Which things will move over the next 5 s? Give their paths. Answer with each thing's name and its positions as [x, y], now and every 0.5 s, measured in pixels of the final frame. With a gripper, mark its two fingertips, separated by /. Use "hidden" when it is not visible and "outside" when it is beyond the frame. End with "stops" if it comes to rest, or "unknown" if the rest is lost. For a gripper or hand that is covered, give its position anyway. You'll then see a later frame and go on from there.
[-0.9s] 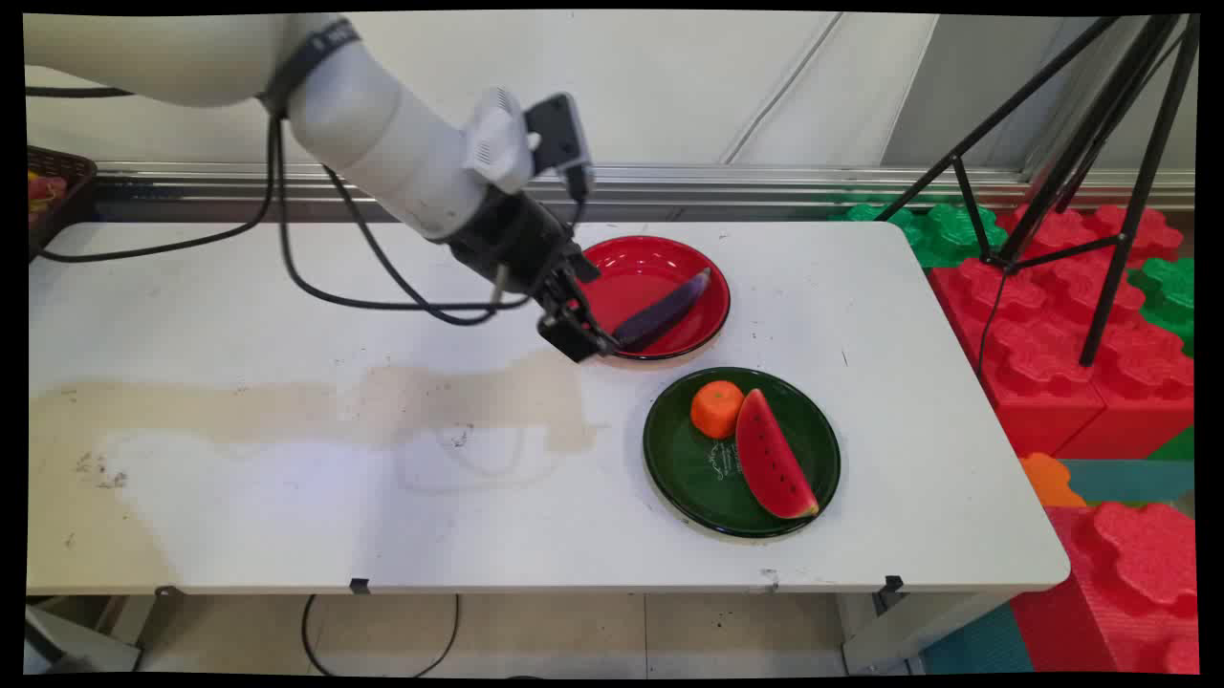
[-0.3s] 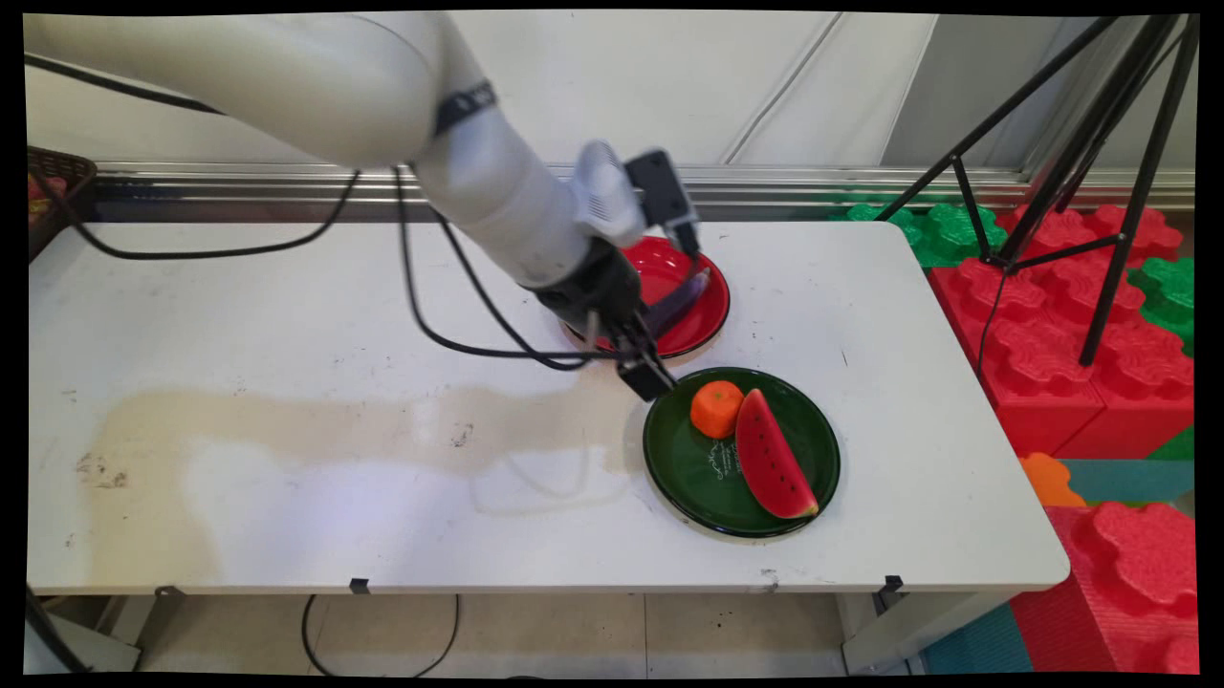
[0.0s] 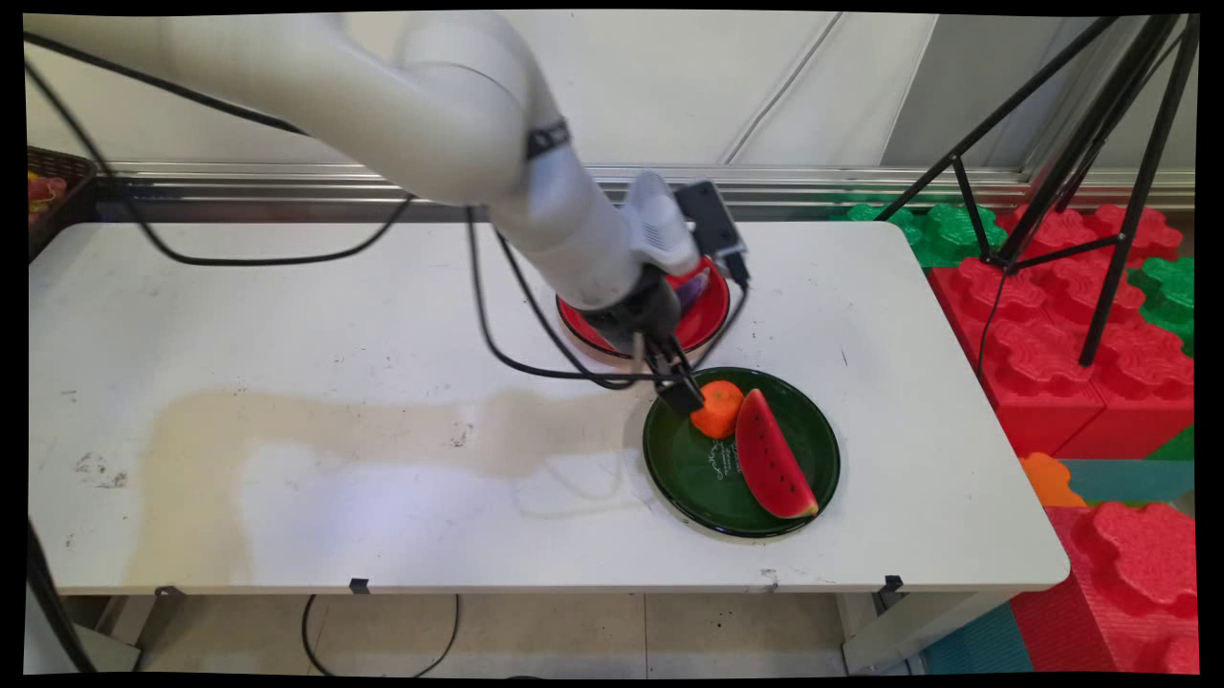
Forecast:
orange: [717, 409] [717, 409] [717, 409] [716, 406] [710, 390] [704, 343] [675, 277] [655, 230] [641, 220] [628, 238] [621, 255]
robot gripper: [698, 407]/[685, 334] [721, 431]/[708, 360] [734, 446]/[719, 377] [728, 432]/[717, 386] [721, 411]/[710, 375] [717, 366]/[704, 328] [691, 298]/[678, 262] [674, 248]/[660, 214] [661, 234]/[648, 203] [647, 250]/[634, 221] [641, 267]/[627, 237]

